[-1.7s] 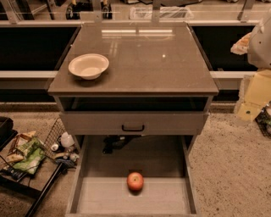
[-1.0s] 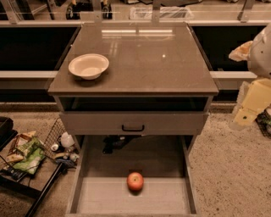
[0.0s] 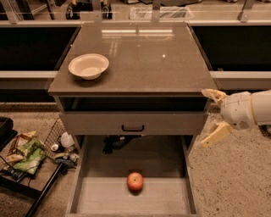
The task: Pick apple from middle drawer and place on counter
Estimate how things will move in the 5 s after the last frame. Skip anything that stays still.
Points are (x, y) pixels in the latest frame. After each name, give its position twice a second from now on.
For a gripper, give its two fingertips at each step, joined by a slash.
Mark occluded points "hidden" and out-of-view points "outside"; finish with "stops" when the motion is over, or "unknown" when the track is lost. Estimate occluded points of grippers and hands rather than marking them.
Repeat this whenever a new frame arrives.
red apple: (135, 181) (135, 181) (135, 181) (135, 181) (135, 181) (135, 181) (135, 181) (134, 182) (131, 185) (127, 184) (130, 177)
robot gripper with yellow fingers: (202, 92)/(199, 145) (202, 96)/(198, 149) (192, 110)/(186, 161) (176, 129)/(168, 176) (159, 144)/(149, 187) (153, 150)/(145, 192) (147, 157)/(140, 198) (140, 163)/(135, 202) (131, 170)/(128, 199) (123, 173)/(121, 194) (126, 166)/(124, 187)

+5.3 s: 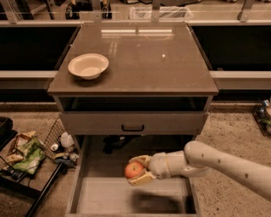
red apple: (135, 171) (157, 140) (171, 109) (169, 76) (169, 42) (166, 39) (160, 53) stops
robot gripper with yellow fingers: (130, 161)/(128, 182) (152, 129)/(150, 149) (166, 97)/(164, 116) (165, 66)/(161, 79) (163, 32)/(159, 45) (160, 31)/(155, 43) (154, 46)/(149, 55) (155, 46)/(148, 56) (156, 45)/(147, 58) (158, 44)/(145, 59) (172, 31)/(154, 54)

